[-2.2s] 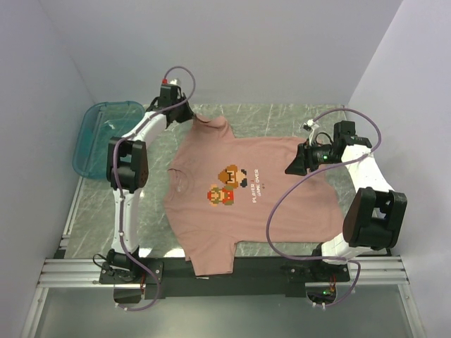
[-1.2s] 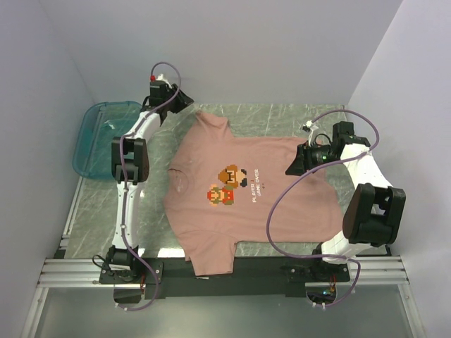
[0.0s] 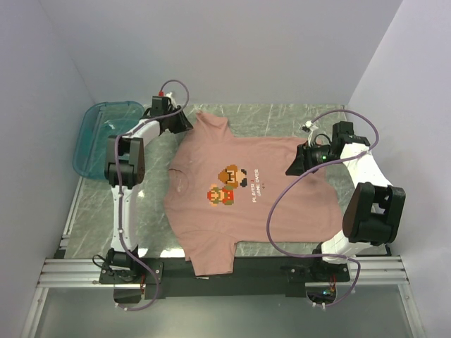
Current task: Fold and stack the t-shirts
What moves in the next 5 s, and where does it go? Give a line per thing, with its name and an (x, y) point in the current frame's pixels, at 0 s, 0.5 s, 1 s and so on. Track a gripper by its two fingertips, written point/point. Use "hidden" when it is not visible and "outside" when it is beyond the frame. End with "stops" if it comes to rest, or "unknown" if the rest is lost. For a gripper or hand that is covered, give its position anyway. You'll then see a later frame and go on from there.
robot's left gripper: (189, 129)/(193, 127) (186, 140)/(190, 139) (195, 156)/(197, 155) (187, 187)/(190, 186) (171, 137)/(177, 134) (173, 140)/(179, 138) (179, 138)/(179, 138) (178, 122)/(178, 122) (180, 125)/(180, 125) stops
robot's right gripper: (286, 173)/(292, 169) (288, 172)/(294, 169) (290, 172)/(297, 168) (292, 171)/(298, 168) (291, 171)/(297, 168) (291, 171)/(297, 168) (292, 171)/(298, 168) (308, 134)/(317, 134) (299, 135)/(308, 134) (300, 138)/(309, 136) (300, 138)/(303, 137)

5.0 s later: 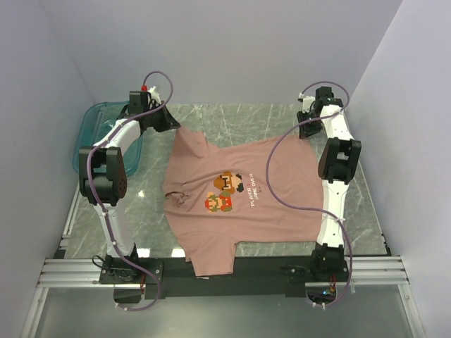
pink t-shirt with pixel print: (245, 196) (245, 193) (242, 167) (228, 106) (236, 164) (228, 187) (231, 184) (237, 178) (240, 174) stops
robot's left gripper: (180, 125)/(180, 125) (180, 126)/(180, 126) (168, 101)/(168, 101) (47, 27)/(47, 27) (26, 35)/(26, 35) (134, 54)/(134, 54) (182, 105)/(182, 105) (177, 86)/(177, 86) (178, 96)/(178, 96) (178, 110)/(178, 110) (178, 113)/(178, 113)
robot's right gripper: (299, 138)/(304, 137) (301, 139)/(301, 139) (318, 102)/(318, 102) outside outside (353, 102)/(353, 102) (306, 126)/(306, 126) (312, 106)/(312, 106) (310, 117)/(310, 117) (315, 120)/(315, 120) (316, 117)/(316, 117)

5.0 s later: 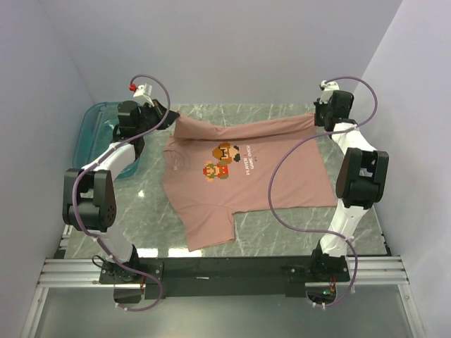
robot's left gripper: (179, 114)/(179, 114) (180, 116)/(180, 116) (181, 120)/(181, 120) (182, 125)/(182, 125) (181, 127)/(181, 127) (181, 132)/(181, 132) (184, 136)/(184, 136) (183, 152)/(189, 152) (175, 145)/(187, 148) (191, 151)/(201, 152) (194, 155)/(203, 156)
robot's right gripper: (316, 117)/(316, 117) (316, 116)/(316, 116) (316, 118)/(316, 118) (315, 126)/(315, 126) (316, 130)/(316, 130) (315, 137)/(332, 134) (307, 146)/(321, 143) (304, 150)/(318, 147) stops

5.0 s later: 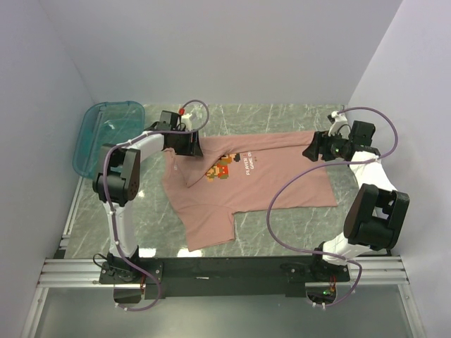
robot's left gripper: (194, 155)/(203, 156) (202, 159)/(203, 159) (204, 162)/(204, 162) (210, 171)/(210, 171) (215, 177)/(215, 177) (215, 185)/(222, 188) (168, 157)/(191, 163) (166, 171)/(187, 176) stops
robot's right gripper: (303, 153)/(316, 151) (304, 153)/(317, 151) (303, 154)/(316, 152) (303, 155)/(316, 154) (303, 156)/(316, 155) (303, 158)/(315, 156) (312, 138)/(318, 140) (312, 133)/(318, 135) (311, 137)/(317, 138) (314, 138)/(314, 138) (315, 145)/(315, 145)

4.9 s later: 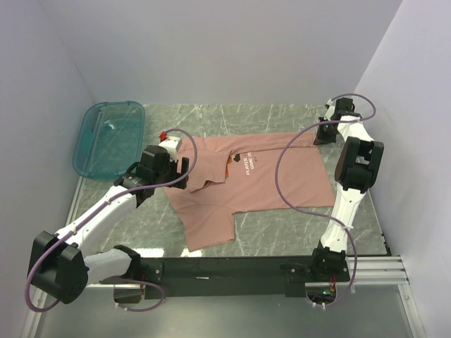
robot's left gripper: (167, 173)/(188, 178) (168, 173)/(188, 178) (168, 173)/(188, 178) (168, 173)/(188, 178) (168, 173)/(188, 178) (168, 174)/(188, 179) (168, 174)/(188, 179) (169, 174)/(189, 179) (171, 174)/(191, 180) (174, 176)/(193, 183) (177, 180)/(194, 185)
robot's right gripper: (315, 144)/(315, 144) (318, 140)/(322, 140) (315, 135)/(320, 136) (315, 137)/(317, 138) (314, 136)/(317, 137) (314, 138)/(314, 138) (315, 137)/(315, 137) (316, 146)/(316, 146) (322, 145)/(322, 145) (324, 149)/(324, 149) (320, 150)/(327, 150)

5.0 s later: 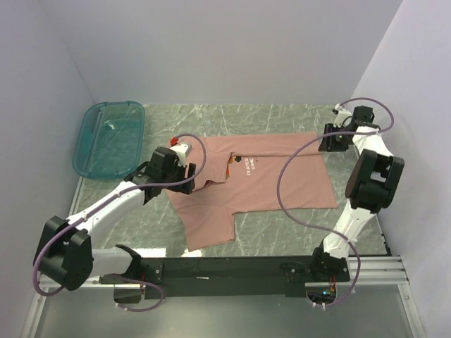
robot's left gripper: (178, 181)/(194, 186) (188, 187)/(199, 190) (183, 189)/(195, 189) (166, 188)/(179, 183) (153, 193)/(165, 186) (153, 195)/(164, 187) (153, 195)/(164, 187) (153, 195)/(164, 187) (153, 195)/(166, 187) (162, 194)/(179, 185) (178, 209)/(193, 201)
robot's right gripper: (318, 150)/(325, 150) (297, 159)/(302, 158) (235, 177)/(239, 173) (224, 179)/(226, 171) (221, 182)/(223, 174) (222, 183)/(224, 176) (223, 181)/(224, 180) (225, 178)/(225, 178) (228, 180)/(228, 178) (246, 172)/(250, 160) (274, 198)/(281, 183)

